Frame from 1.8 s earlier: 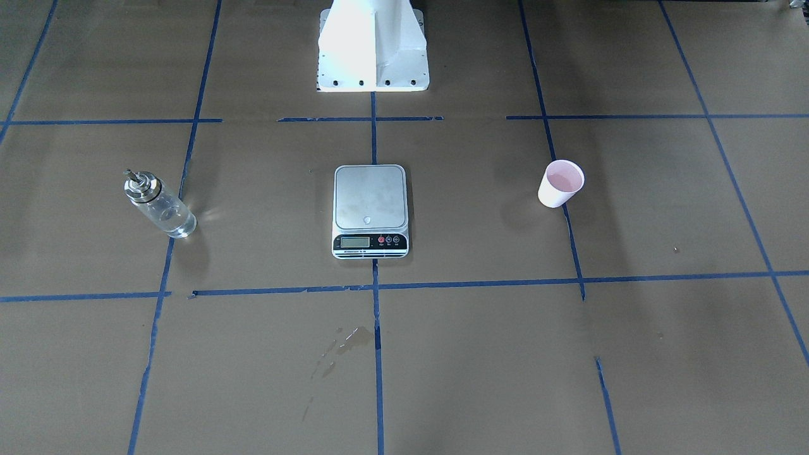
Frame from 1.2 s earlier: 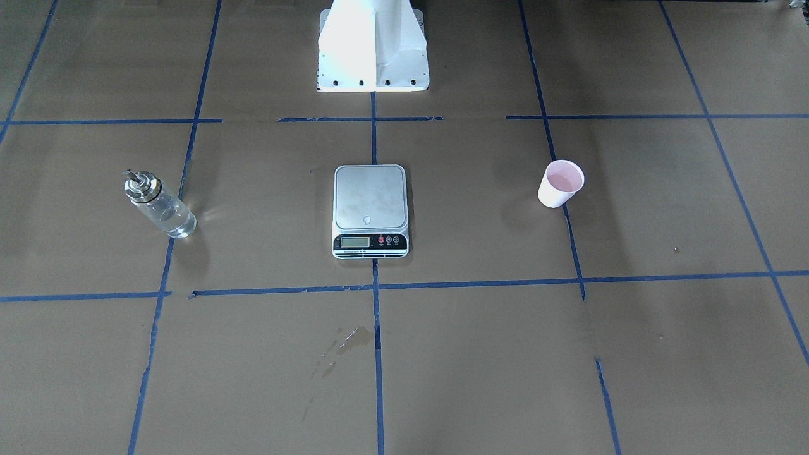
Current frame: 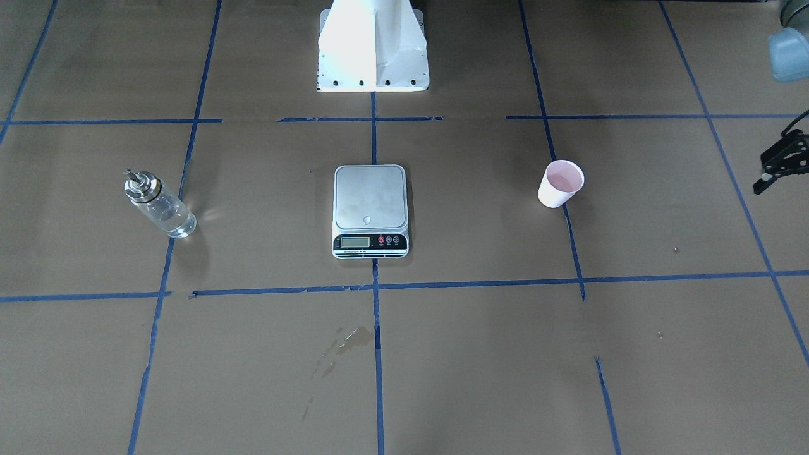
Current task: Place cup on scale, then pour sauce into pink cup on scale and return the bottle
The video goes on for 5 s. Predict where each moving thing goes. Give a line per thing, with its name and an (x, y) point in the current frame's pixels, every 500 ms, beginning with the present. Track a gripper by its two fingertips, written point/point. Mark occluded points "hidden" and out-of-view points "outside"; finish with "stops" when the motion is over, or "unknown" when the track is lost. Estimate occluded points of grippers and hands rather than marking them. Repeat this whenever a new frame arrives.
pink cup: (560, 183) (560, 183) (560, 183) (560, 183) (560, 183) (559, 180) (557, 176) (555, 171) (494, 172) (419, 173) (369, 174)
robot's left gripper: (793, 217)/(738, 197) (671, 205)/(626, 198) (622, 177)/(581, 177) (616, 175)/(577, 177) (602, 180)/(563, 181) (595, 179)/(560, 181) (580, 180)/(565, 181) (567, 162)/(565, 162) (485, 157)/(484, 157) (399, 159)/(398, 159) (383, 164)/(381, 165)

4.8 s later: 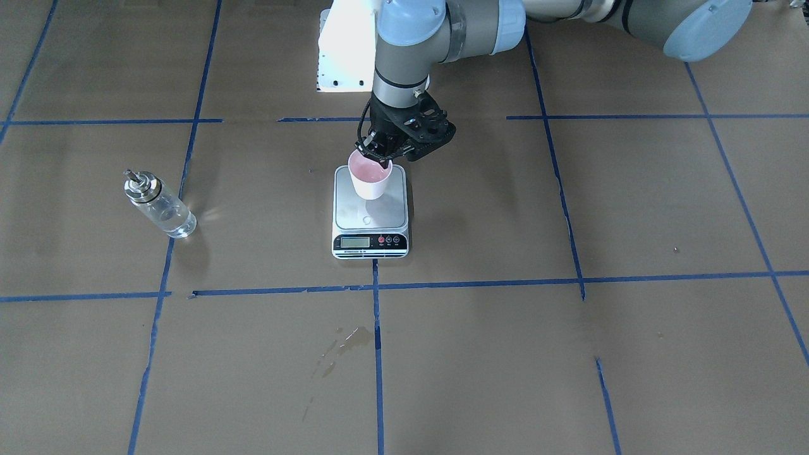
robot's left gripper: (386, 163)/(385, 164) (380, 164)/(379, 165) (387, 158)/(373, 165) (412, 141)/(369, 154) (461, 149)/(412, 158) (551, 163)/(497, 165) (631, 184)/(573, 183) (653, 190)/(595, 188) stops
robot's right gripper: outside outside outside (61, 85)/(5, 88) (140, 87)/(84, 83) (182, 121)/(128, 118) (190, 167)/(139, 165) (182, 195)/(132, 192) (189, 203)/(140, 201) stops

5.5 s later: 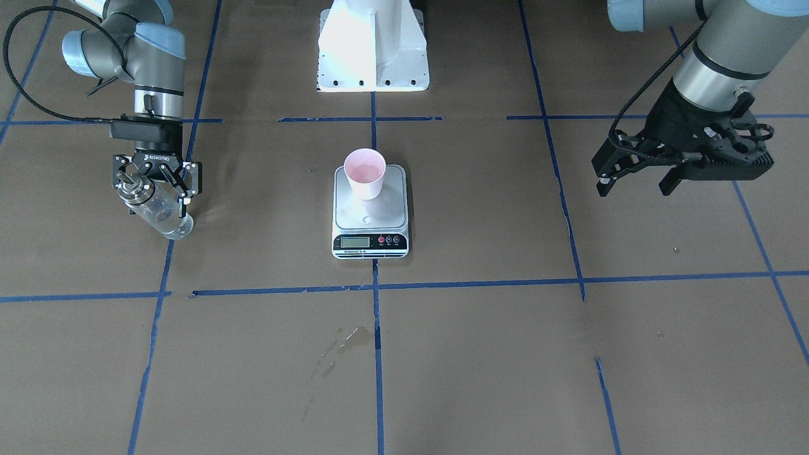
clear bottle with metal spout: (155, 206) (171, 198) (187, 189) (203, 181) (232, 179) (249, 176) (264, 173) (268, 171) (271, 168) (272, 166) (277, 164)
robot's left gripper: (658, 192)/(600, 192) (681, 195)/(622, 193) (749, 200)/(688, 191) (789, 205)/(731, 192) outside/(772, 195) outside/(795, 197) outside/(797, 200) outside/(804, 207) outside/(807, 211) stops
robot's right gripper: (181, 216)/(134, 213) (184, 217)/(148, 216) (203, 199)/(163, 200) (230, 191)/(190, 193) (245, 191)/(210, 187) (264, 188)/(241, 180) (263, 184)/(252, 173) (267, 177)/(265, 164) (263, 175)/(269, 160) (263, 172)/(274, 157) (271, 174)/(271, 158)

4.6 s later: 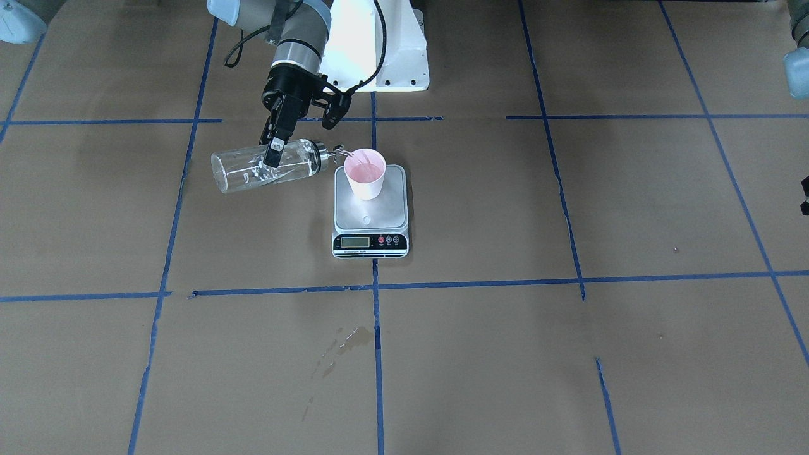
clear bottle with metal spout: (272, 166) (278, 164) (284, 162) (268, 166) (246, 171) (222, 179) (190, 192) (169, 201) stops
robot's left gripper: outside/(808, 214) outside/(808, 215) outside/(808, 215) outside outside outside stops
robot's right gripper: (263, 172)/(274, 157) (273, 174)/(271, 158) (287, 174)/(272, 162) (296, 169)/(270, 163) (281, 170)/(245, 169) (248, 186)/(209, 190) (214, 201)/(178, 209) (189, 207)/(153, 216) stops

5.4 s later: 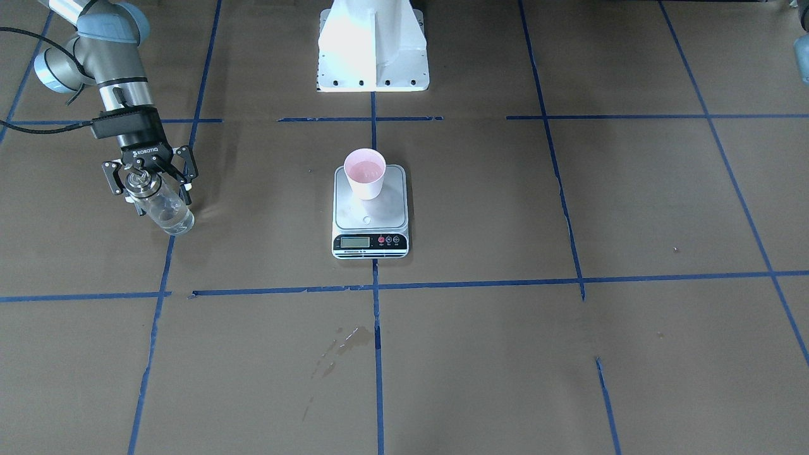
robot's right gripper: (186, 205)/(147, 214) (194, 197)/(145, 210) (170, 186)/(122, 199) (173, 152)/(126, 164) (168, 102)/(118, 108) (134, 82)/(79, 87) outside outside outside outside outside

